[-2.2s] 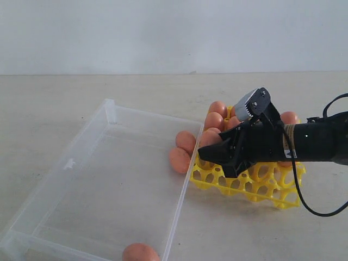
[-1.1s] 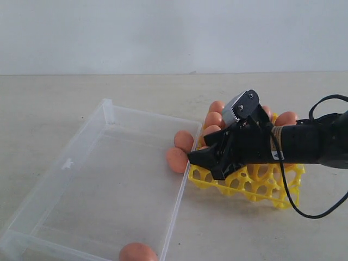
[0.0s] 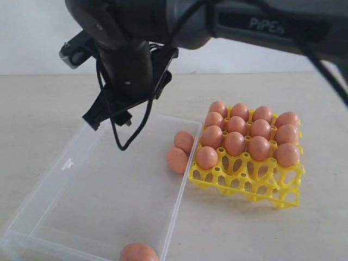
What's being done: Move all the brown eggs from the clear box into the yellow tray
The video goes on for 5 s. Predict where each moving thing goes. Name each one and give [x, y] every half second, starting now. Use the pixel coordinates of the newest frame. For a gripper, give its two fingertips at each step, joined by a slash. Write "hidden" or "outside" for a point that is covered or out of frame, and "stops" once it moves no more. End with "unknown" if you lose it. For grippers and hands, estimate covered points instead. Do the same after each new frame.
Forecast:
brown egg: [177, 160] [177, 160] [177, 160] [171, 156] [163, 152] [152, 138] [186, 99] [260, 76] [258, 106] [228, 136] [224, 156]
brown egg: [139, 256] [139, 256] [139, 256] [141, 253] [145, 249] [149, 240] [154, 222] [158, 206] [162, 194] [164, 189] [163, 189]
robot's right gripper: [129, 119]/[155, 94] [135, 161]/[160, 138] [154, 174]/[177, 149] [170, 168]/[193, 146] [173, 165]/[190, 151] [122, 151]/[142, 143] [121, 114]/[145, 102] [280, 33]/[297, 31] [241, 136]/[251, 120] [214, 149]/[224, 134] [218, 160]/[228, 145]

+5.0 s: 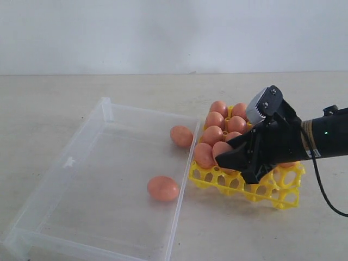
brown egg: [224, 156] [226, 148] [231, 162] stops
brown egg: [163, 189] [160, 200] [156, 217] [155, 232] [158, 236] [158, 236] [158, 236] [158, 236] [158, 235] [160, 232] [161, 229]
robot's right gripper: [218, 160]/[228, 145] [220, 153]/[232, 139] [205, 135]/[218, 121] [42, 109]/[68, 95] [150, 63]/[157, 33] [157, 126]/[171, 105] [167, 136]/[180, 117] [169, 143]/[181, 124] [169, 140]/[186, 117] [174, 141]/[194, 121] [176, 144]/[192, 129]

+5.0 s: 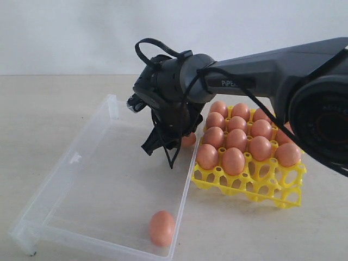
brown egg: [184, 137] [150, 110] [134, 88] hidden hidden [257, 158] [257, 160] [258, 166] stops
robot's right gripper: [176, 144]/[192, 129] [114, 104]/[139, 100] [286, 75]/[306, 93] [286, 85]/[302, 86] [247, 143]/[268, 137] [246, 162]/[266, 155] [247, 160]/[267, 154] [244, 160]/[268, 153] [173, 63]/[174, 62] [148, 133]/[149, 132] [126, 193]/[168, 172]

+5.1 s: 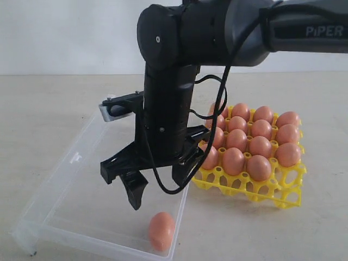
brown egg: [162, 231] [160, 233] [159, 234] [147, 224] [123, 170] [131, 167] [139, 167] [145, 170] [147, 168] [148, 164] [148, 159]
robot's right gripper: [133, 203]/[174, 181] [120, 215]/[162, 200] [131, 243]/[174, 226] [131, 240]/[162, 225] [107, 180]/[134, 167] [129, 182]/[150, 162] [122, 173]/[149, 162] [119, 169]/[154, 160] [131, 178]/[162, 171] [127, 170]/[157, 162] [134, 172]/[157, 153]

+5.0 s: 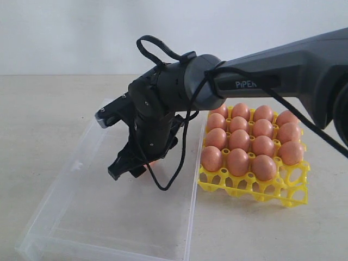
brown egg: [148, 159] [150, 167] [147, 175] [152, 183] [158, 188] [154, 188] [157, 187] [141, 165] [213, 143] [271, 136] [287, 166]
robot's right gripper: [134, 172]/[157, 153] [133, 169]/[157, 145] [135, 173]/[163, 151] [136, 184]/[150, 177] [139, 177]/[142, 174] [130, 190]/[158, 162] [144, 204]/[168, 174] [131, 177]/[149, 160] [142, 75]/[171, 66] [249, 141]/[270, 131] [273, 172]/[293, 167]

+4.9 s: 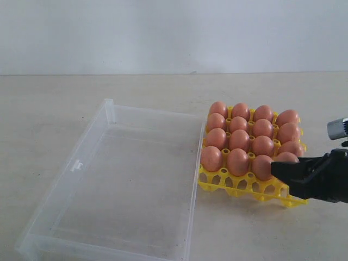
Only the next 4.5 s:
brown egg: [287, 166] [290, 165] [292, 166] [292, 173] stops
robot's right gripper: [274, 164]/[295, 158] [278, 170]/[299, 164] [280, 161]/[304, 156] [279, 157]/[297, 156] outside outside outside outside outside outside

